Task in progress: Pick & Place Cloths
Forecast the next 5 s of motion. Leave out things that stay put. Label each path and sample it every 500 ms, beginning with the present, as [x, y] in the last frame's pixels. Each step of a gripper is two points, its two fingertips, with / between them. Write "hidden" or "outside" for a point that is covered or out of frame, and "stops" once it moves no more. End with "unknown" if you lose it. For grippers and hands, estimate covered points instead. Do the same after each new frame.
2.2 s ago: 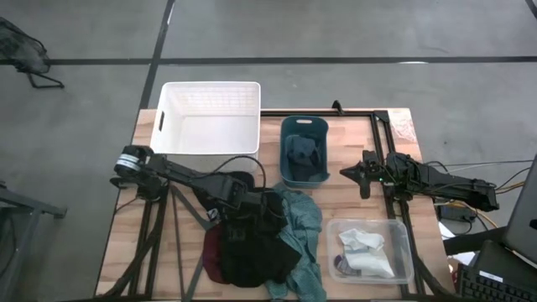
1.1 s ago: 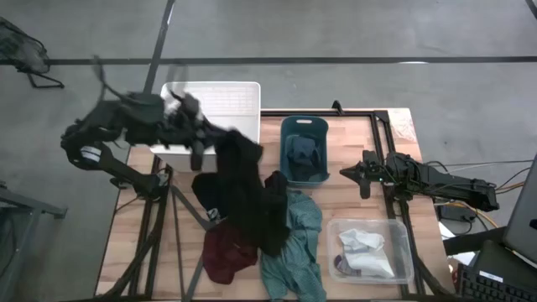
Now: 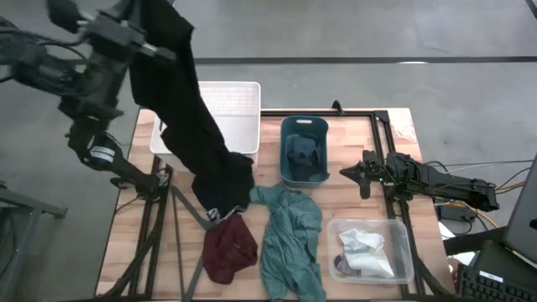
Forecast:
black garment: [189, 96] [211, 126] [216, 147] [215, 155] stops
robot's left gripper: outside [186, 23]/[188, 25] [222, 96]/[223, 97] [225, 123]/[230, 127] [235, 118]/[246, 130] [239, 166]/[248, 178] [229, 199]/[240, 210] [219, 195]/[232, 197] [219, 178]/[232, 180] [223, 168]/[224, 169] [216, 148]/[216, 148]

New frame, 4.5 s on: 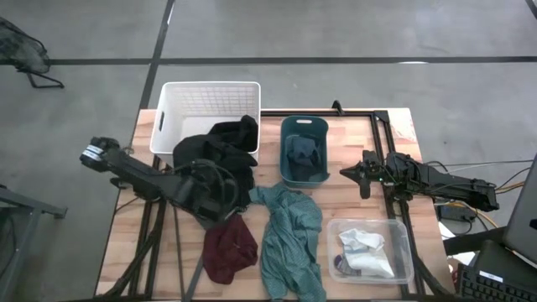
black garment: [216, 154] [217, 154] [218, 154] [216, 154] [216, 154] [216, 154] [215, 147] [215, 139] [215, 133] [218, 135] [220, 135]
robot's left gripper: [223, 168]/[224, 169] [216, 148]/[216, 148] [213, 139]/[214, 140] [230, 168]/[235, 175] [221, 173]/[232, 178] [225, 167]/[235, 170] [233, 160]/[234, 160] [211, 118]/[211, 118] [198, 116]/[198, 116] [205, 125]/[211, 126] [238, 149]/[242, 154]

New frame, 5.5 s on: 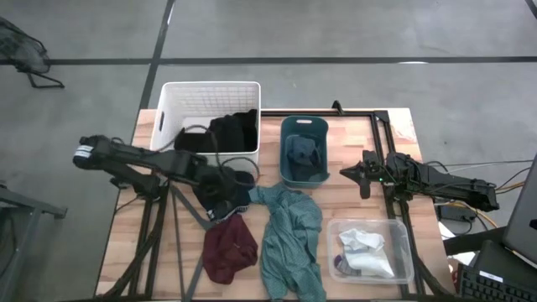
navy underwear: [222, 194] [223, 193] [223, 192] [223, 191] [250, 165] [278, 138] [296, 124] [305, 133] [304, 144] stops
robot's left gripper: [227, 198]/[230, 204] [226, 199]/[229, 207] [235, 205]/[235, 205] [241, 192]/[241, 192] [258, 147]/[258, 147] [275, 90]/[275, 90] [307, 69]/[307, 69] [310, 99]/[310, 99] [303, 152]/[303, 152] [301, 155]/[304, 158] [264, 164]/[267, 171]

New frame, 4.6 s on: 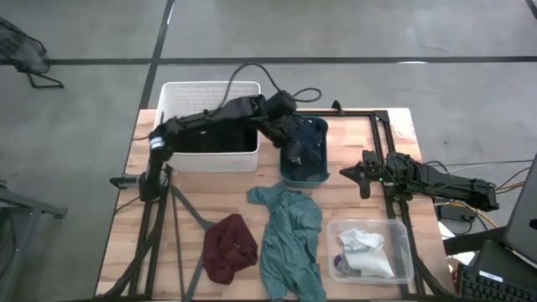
maroon cloth: [229, 248] [229, 248] [229, 248] [230, 248] [233, 247] [244, 234] [271, 191] [294, 171] [317, 163] [315, 155] [308, 157]
robot's left gripper: [298, 153]/[302, 157] [256, 171]/[259, 179] [232, 217]/[235, 224] [224, 226]/[230, 231] [242, 228]/[243, 229] [259, 218]/[259, 218] [276, 169]/[276, 169] [303, 145]/[303, 145] [315, 132]/[316, 132] [315, 125]/[315, 125] [315, 130]/[315, 130]
robot's right gripper: [340, 172]/[340, 172] [340, 172]/[340, 172] [340, 172]/[340, 172] [340, 172]/[340, 172] [340, 172]/[340, 172] [340, 172]/[340, 172] [340, 167]/[340, 167] [351, 145]/[351, 145] [341, 148]/[340, 147] [320, 140]/[321, 133] [307, 137]/[307, 137]

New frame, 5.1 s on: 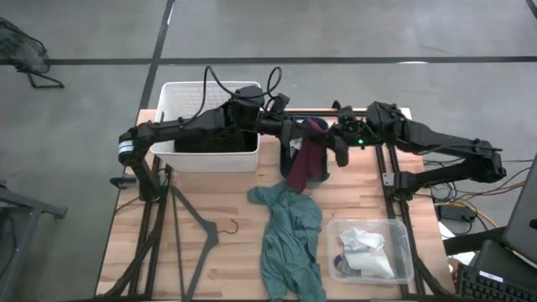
maroon cloth: [307, 157] [353, 148] [364, 190] [342, 172] [321, 154] [314, 159] [308, 163] [309, 162] [310, 161] [311, 159] [311, 155]
robot's left gripper: [315, 131]/[315, 131] [312, 133]/[313, 134] [312, 133]/[313, 134] [312, 135]/[312, 136] [297, 150]/[297, 151] [283, 160]/[283, 161] [282, 169]/[282, 170] [286, 180]/[286, 182] [295, 201]/[295, 209] [297, 212]/[299, 221] [298, 214]/[298, 215]
robot's right gripper: [311, 137]/[311, 137] [349, 143]/[349, 143] [373, 195]/[373, 195] [333, 158]/[333, 158] [310, 129]/[310, 129] [301, 152]/[302, 151] [285, 153]/[290, 147] [306, 123]/[315, 116] [322, 122]/[328, 114] [327, 125]/[334, 117] [327, 124]/[334, 116]

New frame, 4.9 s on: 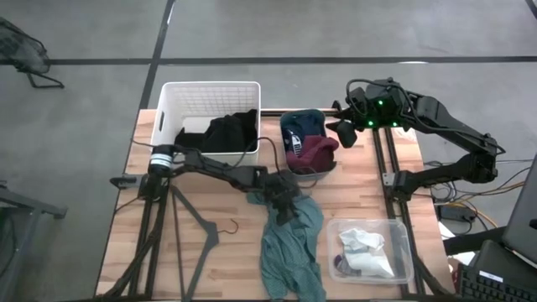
teal dotted shirt: [290, 242] [288, 242] [270, 145] [215, 112] [184, 83] [207, 102] [224, 124] [223, 131] stops
robot's left gripper: [298, 213]/[299, 217] [298, 199]/[298, 199] [248, 114]/[248, 114] [180, 35]/[180, 35] [145, 1]/[146, 1] [190, 42]/[191, 43] [213, 85]/[214, 86] [217, 122]/[218, 124] [252, 110]/[258, 115] [272, 136]/[272, 136] [236, 137]/[236, 138]
robot's right gripper: [327, 126]/[333, 117] [328, 122]/[334, 115] [328, 120]/[333, 114] [327, 117]/[331, 114] [327, 119]/[330, 117] [325, 117]/[328, 114] [323, 115]/[327, 111] [323, 115]/[327, 111] [319, 119]/[319, 119] [327, 126]/[327, 126] [353, 118]/[353, 118]

